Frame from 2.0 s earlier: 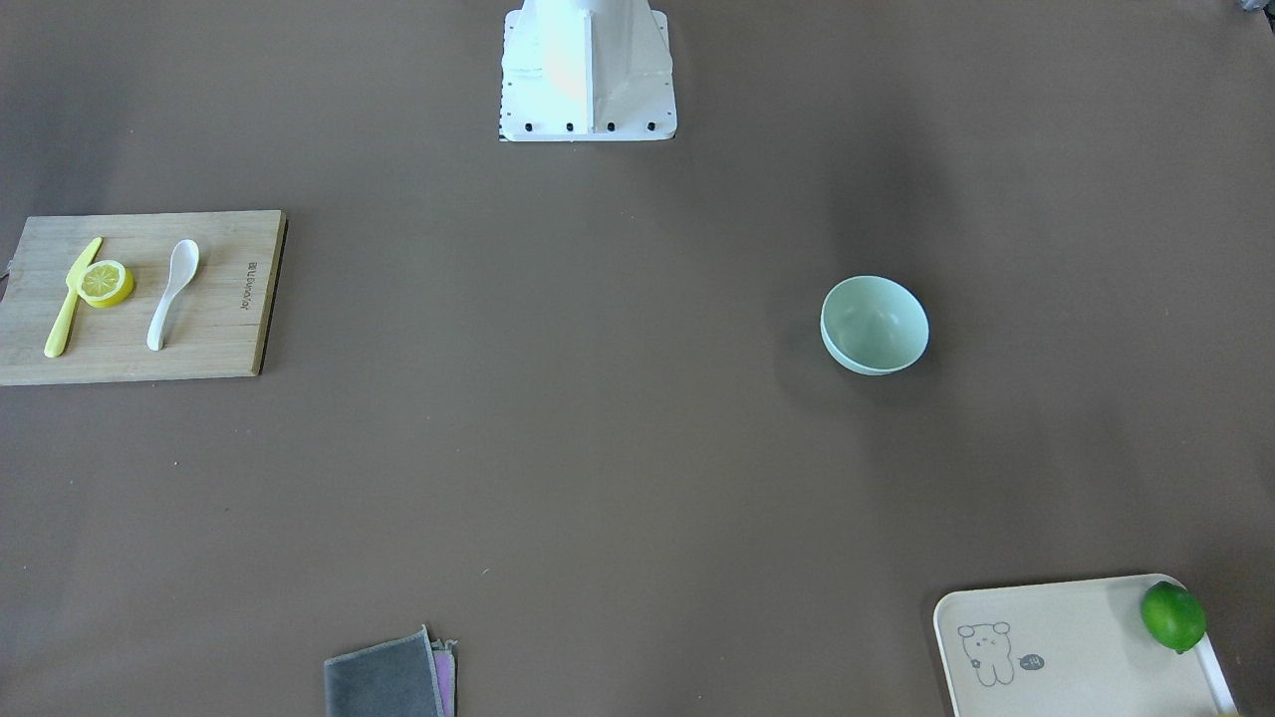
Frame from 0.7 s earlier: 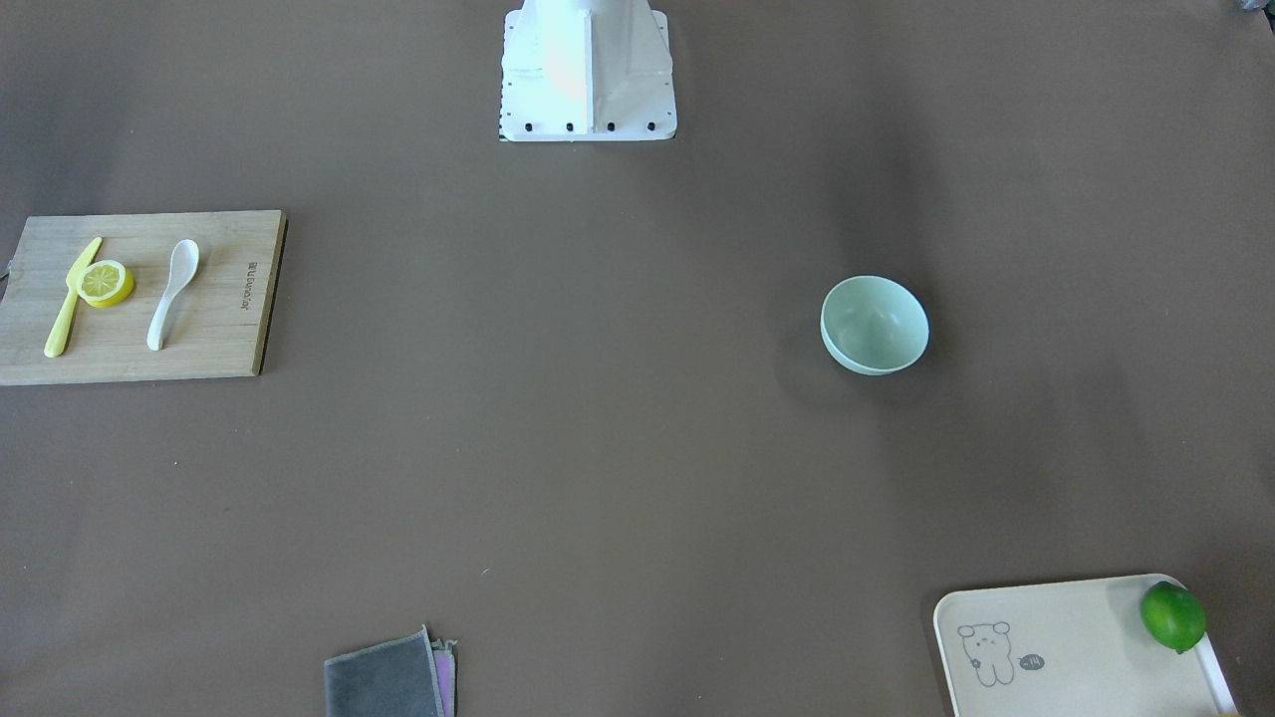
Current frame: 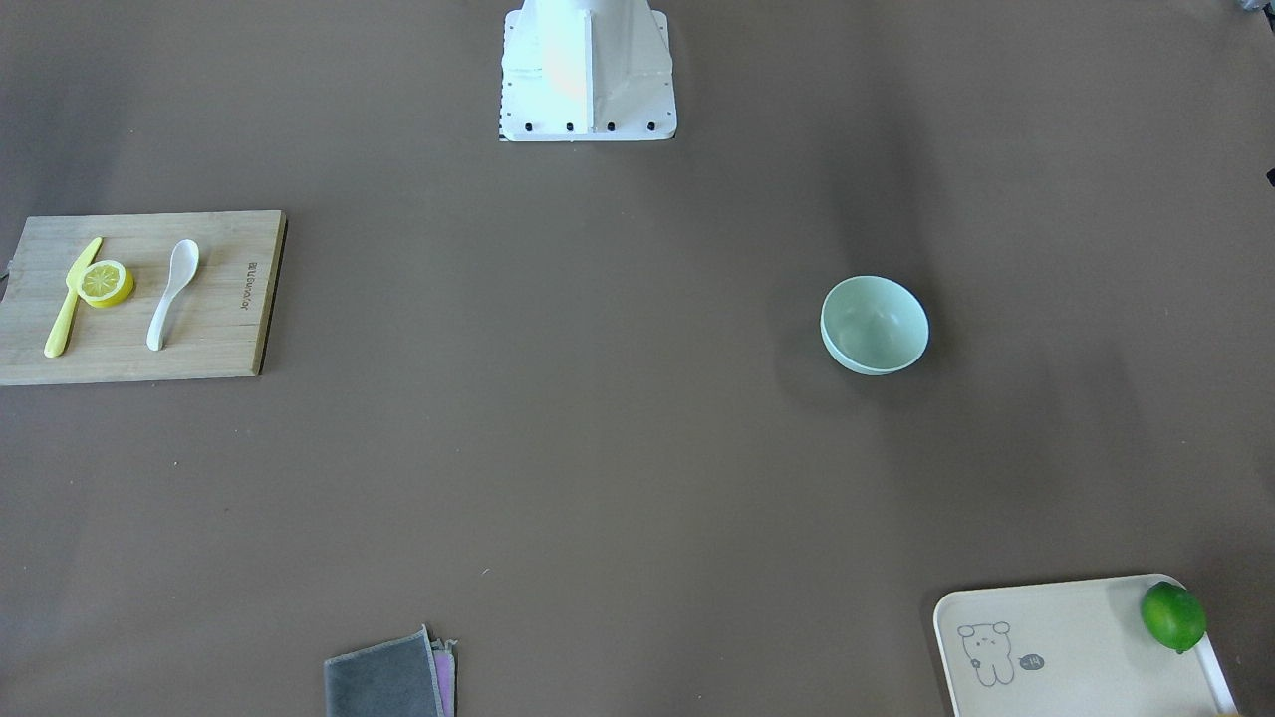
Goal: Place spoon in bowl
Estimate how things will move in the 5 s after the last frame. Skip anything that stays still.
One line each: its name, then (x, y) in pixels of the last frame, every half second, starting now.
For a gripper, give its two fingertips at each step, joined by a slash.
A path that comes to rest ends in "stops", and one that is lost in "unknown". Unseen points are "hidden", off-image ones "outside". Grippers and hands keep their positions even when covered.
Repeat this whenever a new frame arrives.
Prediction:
pale green bowl: (875, 325) (875, 325) (875, 325) (875, 325) (875, 325) (871, 316) (852, 304) (787, 291) (662, 258) (604, 267) (579, 274)
robot's left gripper: outside outside (1267, 219)/(1201, 204) (1097, 268)/(1033, 255) (972, 308)/(913, 295) (932, 323)/(895, 315) (907, 319)/(904, 318) (838, 300)/(835, 299) (697, 262)/(694, 262) (640, 273)/(637, 273) (632, 287)/(629, 286)
robot's right gripper: outside outside outside outside outside outside outside outside (110, 261)/(43, 259) (160, 289)/(98, 286) (178, 309)/(120, 305)

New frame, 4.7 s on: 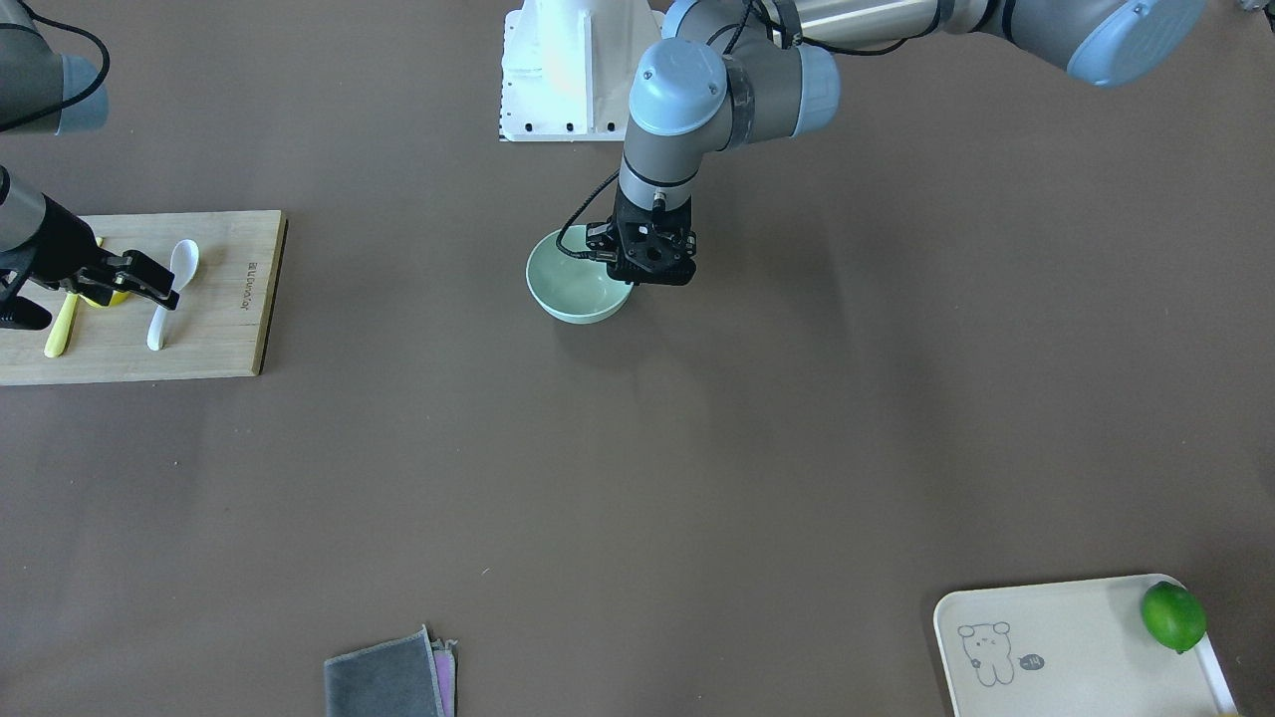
white spoon: (173, 291) (173, 291) (174, 291) (181, 289) (187, 288) (244, 287) (380, 286) (516, 285) (565, 292) stops
robot's left gripper: (634, 284)/(632, 284) (631, 286)/(629, 286) (630, 284)/(627, 283) (640, 282)/(615, 280) (660, 268)/(610, 262) (824, 253)/(751, 235) (993, 260)/(916, 240) (1064, 260)/(986, 239) (1068, 262)/(990, 242) (1072, 263)/(994, 243) (1166, 284)/(1082, 263)
robot's right gripper: (172, 303)/(110, 299) (183, 310)/(127, 306) (189, 309)/(143, 306) (175, 309)/(163, 308) (184, 305)/(173, 305) (303, 316)/(292, 315) (471, 303)/(459, 300) (558, 305)/(547, 301) (568, 302)/(555, 299) (576, 302)/(527, 288) (405, 292)/(336, 277)

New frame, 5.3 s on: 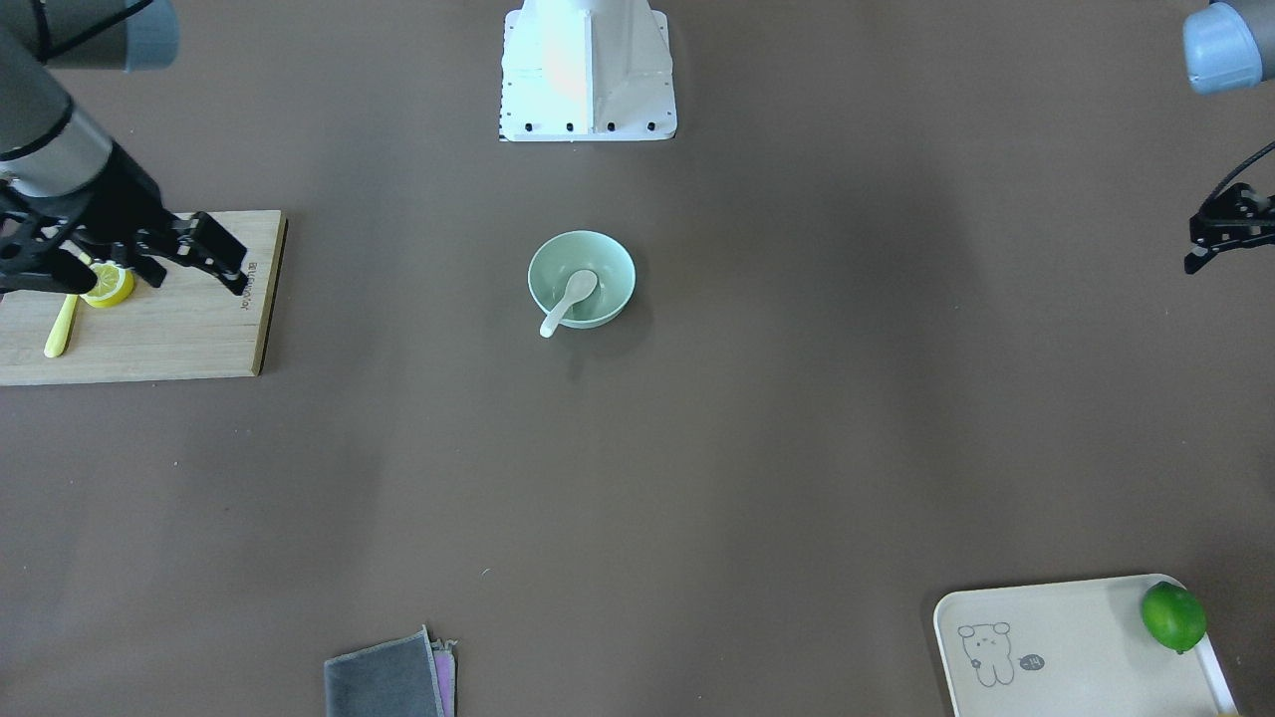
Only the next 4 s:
robot's left gripper: outside/(1189, 267) outside/(1273, 238) outside outside outside outside stops
robot's right gripper: (248, 288)/(172, 281) (27, 270)/outside outside outside outside outside outside outside outside

